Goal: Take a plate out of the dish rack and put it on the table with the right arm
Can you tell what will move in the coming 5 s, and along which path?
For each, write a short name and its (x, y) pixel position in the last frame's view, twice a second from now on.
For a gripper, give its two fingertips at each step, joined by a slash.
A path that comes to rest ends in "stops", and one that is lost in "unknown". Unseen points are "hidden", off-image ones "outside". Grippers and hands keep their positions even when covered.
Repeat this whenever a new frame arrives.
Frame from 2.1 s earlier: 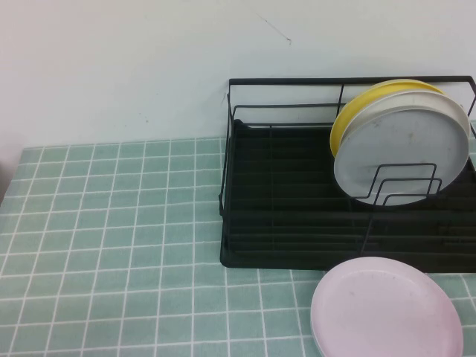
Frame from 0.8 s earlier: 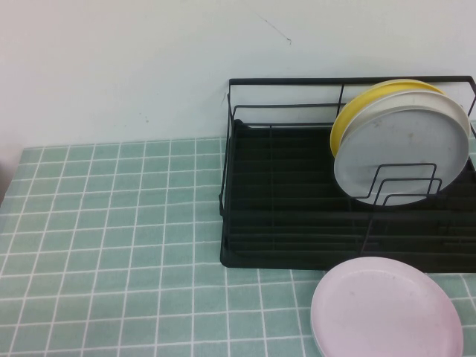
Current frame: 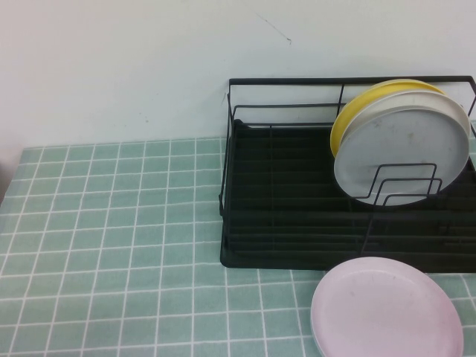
grey plate: (402, 156) (402, 156) (402, 156) (402, 156) (402, 156) (402, 156) (403, 151) (412, 113) (432, 98) (431, 279) (400, 299)
robot's right gripper: outside outside outside (463, 127)/(475, 105) (429, 125)/(438, 102) (431, 123)/(440, 100) (429, 122)/(432, 113) (466, 58)/(470, 50) outside outside (462, 293)/(468, 293)

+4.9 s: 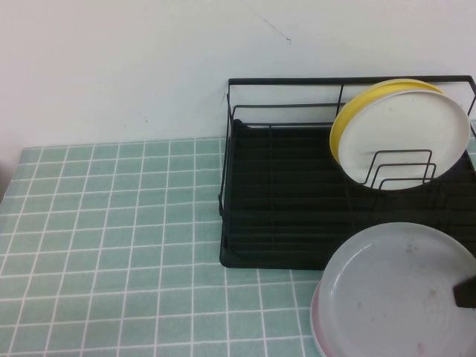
grey plate: (402, 299) (392, 300) (389, 306) (392, 313) (388, 315) stops
robot's right gripper: (465, 292)/(471, 292) (444, 292)/(450, 292) (442, 296)/(449, 296) (461, 303)/outside outside outside outside outside outside outside outside

